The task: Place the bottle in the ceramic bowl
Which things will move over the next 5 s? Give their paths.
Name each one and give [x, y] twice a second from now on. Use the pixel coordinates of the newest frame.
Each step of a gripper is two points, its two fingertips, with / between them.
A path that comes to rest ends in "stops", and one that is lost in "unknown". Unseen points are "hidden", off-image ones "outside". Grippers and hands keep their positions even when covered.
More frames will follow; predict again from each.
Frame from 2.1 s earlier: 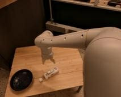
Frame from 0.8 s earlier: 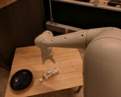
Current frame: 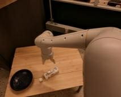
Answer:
robot's right gripper: [43, 63]/[55, 62] [44, 62]/[56, 61] [50, 57]/[61, 58] [51, 56]/[62, 58] [55, 58]/[65, 60] [56, 61]/[66, 64] [56, 61]/[66, 65] [55, 62]/[66, 65] [52, 64]/[63, 68] [54, 68]/[65, 72] [53, 70]/[64, 75]

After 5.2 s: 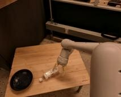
clear plastic bottle with white label and cap: [50, 74] [50, 74] [50, 74] [50, 74] [50, 74] [50, 74] [49, 74] [49, 75] [49, 77] [48, 76] [46, 75]
robot's right gripper: [53, 71]/[63, 75] [52, 71]/[62, 76] [50, 70]/[60, 75] [49, 70]/[58, 75] [48, 70]/[58, 75] [48, 71]/[58, 76] [48, 71]/[57, 76] [49, 72]/[54, 75] [52, 73]/[52, 74] [51, 74]/[52, 74] [50, 73]/[51, 73]

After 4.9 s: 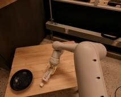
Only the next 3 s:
clear plastic bottle with white label and cap: [47, 76] [43, 74] [39, 72] [30, 74] [22, 76] [20, 77] [21, 78]
robot's right gripper: [50, 73]/[51, 73] [48, 69]/[49, 69] [42, 69]/[43, 69] [34, 71]/[34, 71] [26, 72]/[27, 72] [18, 74]/[26, 74] [16, 73]/[32, 74]

